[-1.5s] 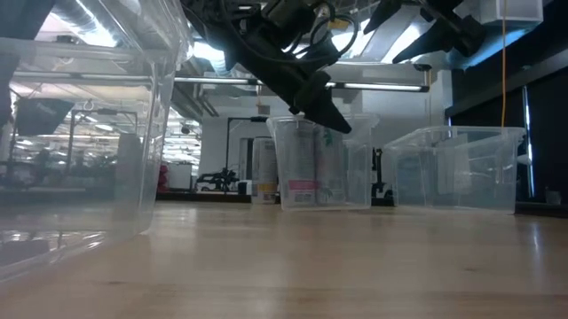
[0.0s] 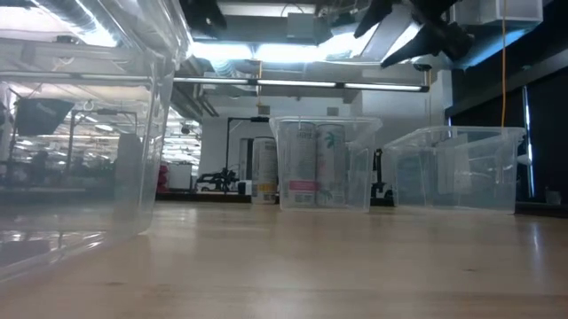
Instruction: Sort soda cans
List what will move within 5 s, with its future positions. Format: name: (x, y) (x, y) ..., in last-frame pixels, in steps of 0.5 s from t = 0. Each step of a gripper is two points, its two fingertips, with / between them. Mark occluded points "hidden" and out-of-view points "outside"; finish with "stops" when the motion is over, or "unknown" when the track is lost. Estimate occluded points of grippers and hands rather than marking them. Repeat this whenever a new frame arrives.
white can with yellow band: (264, 170) (264, 170) (264, 170) (265, 170) (265, 170) (261, 170) (260, 170) (260, 170) (261, 166) (259, 147) (257, 136)
robot's left gripper: (216, 37)/(226, 30) (240, 97)/(252, 95) (258, 120)/(272, 117) (260, 132)/(274, 129) (261, 140)/(274, 137) (254, 140)/(268, 138) (259, 134)/(271, 132) (256, 143)/(269, 143) (257, 145)/(268, 145) (256, 135)/(266, 134) (250, 81)/(258, 76)
robot's right gripper: (380, 67)/(355, 39) (378, 86)/(354, 61) (381, 91)/(356, 68) (382, 93)/(357, 69) stops

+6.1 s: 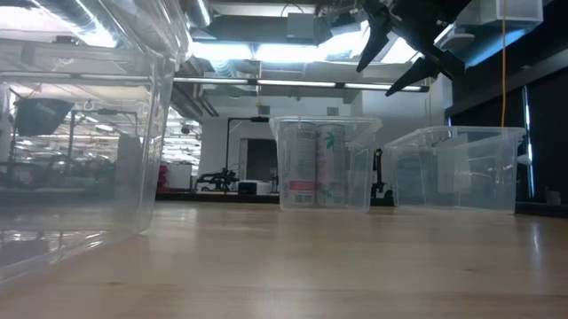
white can with yellow band: hidden hidden (44, 31) (74, 90) (111, 135) (141, 144) (173, 153) (201, 161) (217, 166) (223, 168) (223, 168)
clear plastic bin: (67, 128) (67, 128) (67, 128) (72, 128) (79, 127) (84, 125) (108, 132) (151, 145) (188, 154) (207, 158) (211, 159)
robot's left gripper: outside outside outside (122, 17)/outside (154, 63)/(137, 49) (171, 84)/(163, 89) (188, 100)/(187, 103) (214, 120)/(216, 121) (218, 127)/(219, 130) (225, 131)/(227, 135) (225, 125)/(231, 130)

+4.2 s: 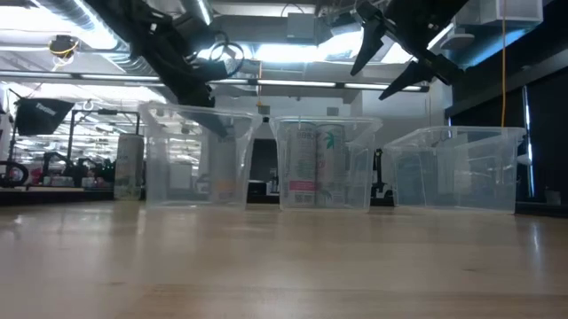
clear plastic bin: (200, 157) (211, 159) stops
robot's left gripper: (224, 131)/(225, 135) (225, 127)/(230, 132) (225, 121)/(231, 125) (187, 89)/(201, 90) (156, 90)/(174, 93) (149, 109)/(167, 114) (147, 124)/(165, 129) (144, 114)/(159, 123) (137, 125)/(147, 138) (134, 128)/(144, 142) (137, 119)/(133, 132)
robot's right gripper: (379, 99)/(353, 76) (379, 99)/(353, 76) (379, 99)/(353, 76) (376, 98)/(350, 75) (352, 117)/(334, 88) (340, 103)/(328, 70) (337, 78)/(326, 42) (330, 63)/(325, 26) (332, 72)/(325, 33) stops

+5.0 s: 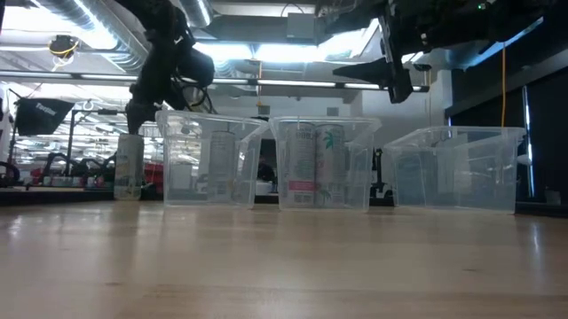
robot's left gripper: (137, 119)/(133, 132) (133, 123)/(130, 135) (139, 127)/(139, 139) (133, 135)/(136, 147) (134, 136)/(136, 148) (136, 133)/(138, 145) (136, 120)/(145, 130) (135, 124)/(147, 132) (129, 135)/(140, 144) (127, 135)/(138, 144) (134, 136)/(142, 145)

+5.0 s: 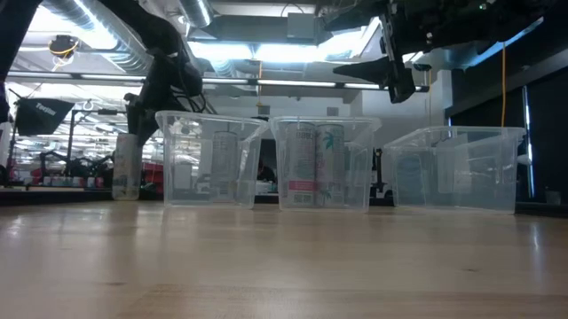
robot's left gripper: (134, 136)/(142, 145) (132, 136)/(141, 144) (131, 136)/(139, 144) (132, 137)/(138, 145) (136, 138)/(140, 144) (137, 139)/(139, 142) (137, 140)/(137, 140) (139, 134)/(139, 134) (138, 133)/(138, 133) (141, 131)/(141, 131) (142, 132)/(143, 133)

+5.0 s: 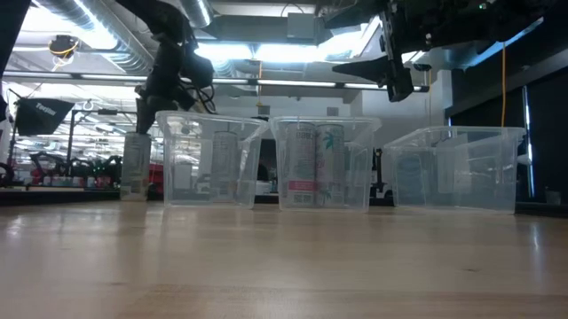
robot's left gripper: (142, 132)/(143, 133) (137, 122)/(140, 129) (143, 118)/(150, 123) (145, 116)/(154, 122) (144, 114)/(154, 121) (146, 114)/(156, 121) (145, 113)/(157, 121) (137, 117)/(157, 125) (138, 118)/(156, 125) (140, 125)/(157, 130) (135, 132)/(149, 139)

